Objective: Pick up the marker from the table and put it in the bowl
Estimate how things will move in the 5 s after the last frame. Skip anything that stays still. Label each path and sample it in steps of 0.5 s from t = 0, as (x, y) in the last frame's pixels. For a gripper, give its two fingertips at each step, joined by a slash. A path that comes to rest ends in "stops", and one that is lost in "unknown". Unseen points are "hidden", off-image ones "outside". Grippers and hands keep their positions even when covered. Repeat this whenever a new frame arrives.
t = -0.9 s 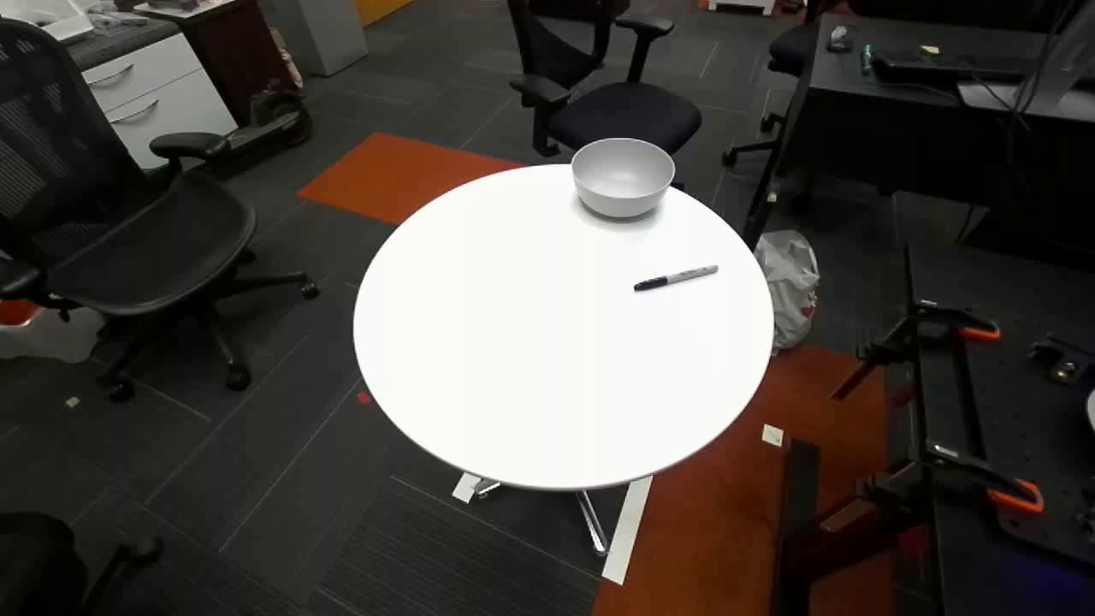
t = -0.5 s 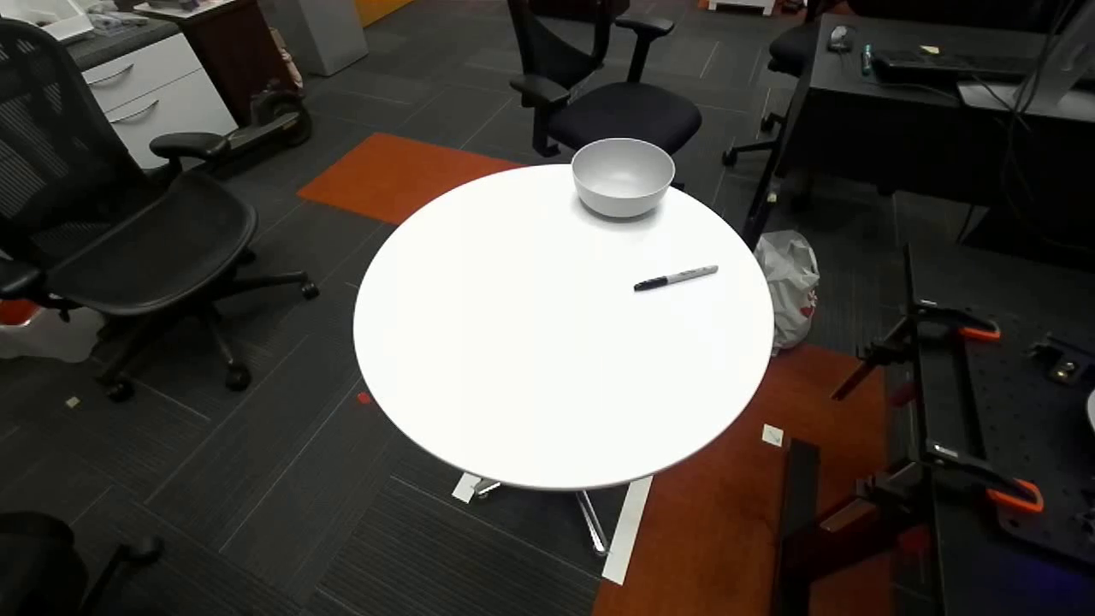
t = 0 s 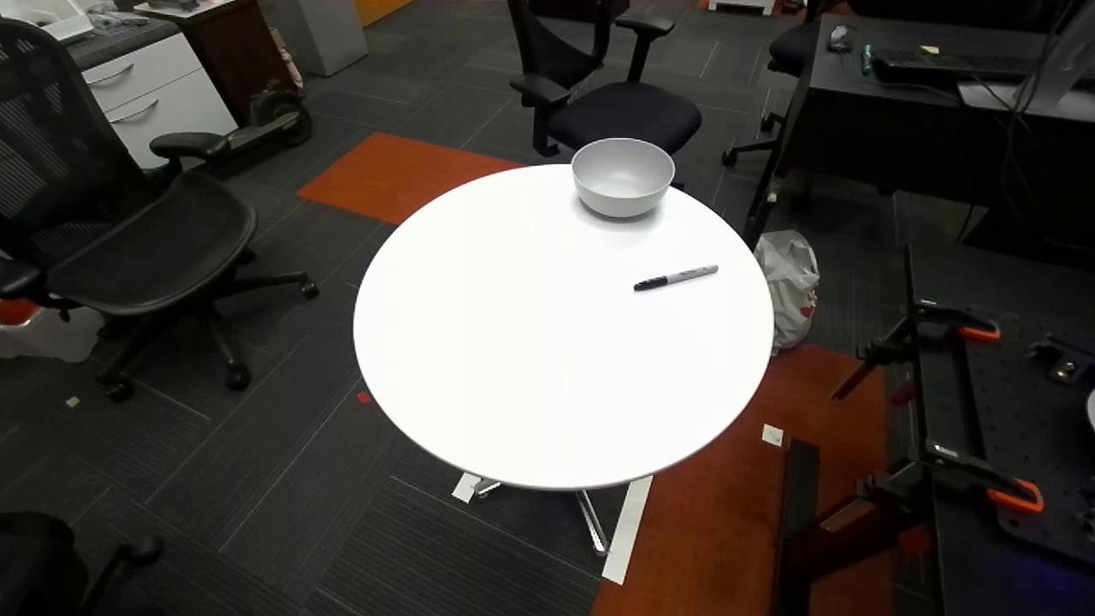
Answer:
black and gray marker: (676, 277) (676, 277) (676, 277) (676, 277) (676, 277) (676, 277) (676, 277) (661, 244) (640, 198) (620, 153) (616, 121)
gripper: outside (680, 100)/(691, 141) (663, 190)/(687, 225) (658, 216)/(684, 249) (653, 229)/(675, 264) (650, 238)/(667, 277) (653, 247)/(669, 286) (656, 265)/(665, 286) (652, 266)/(654, 273) (602, 174)/(602, 180) (604, 96)/(602, 102)

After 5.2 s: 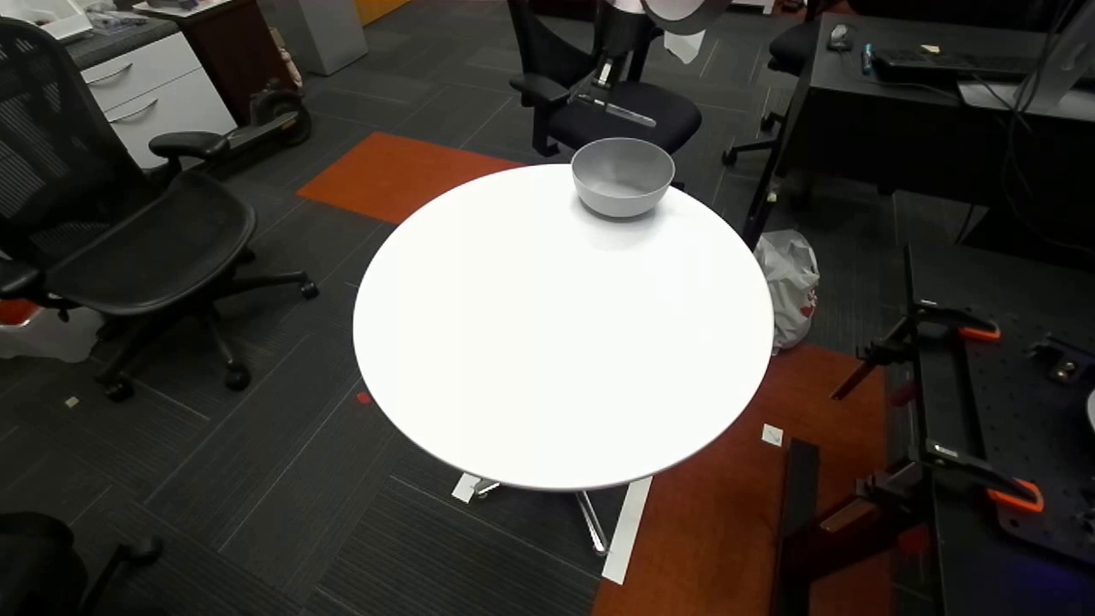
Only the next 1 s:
black and gray marker: (616, 110) (615, 124) (624, 190)
gripper: (601, 103)/(599, 109) (599, 114)/(596, 120) (604, 125)/(598, 141)

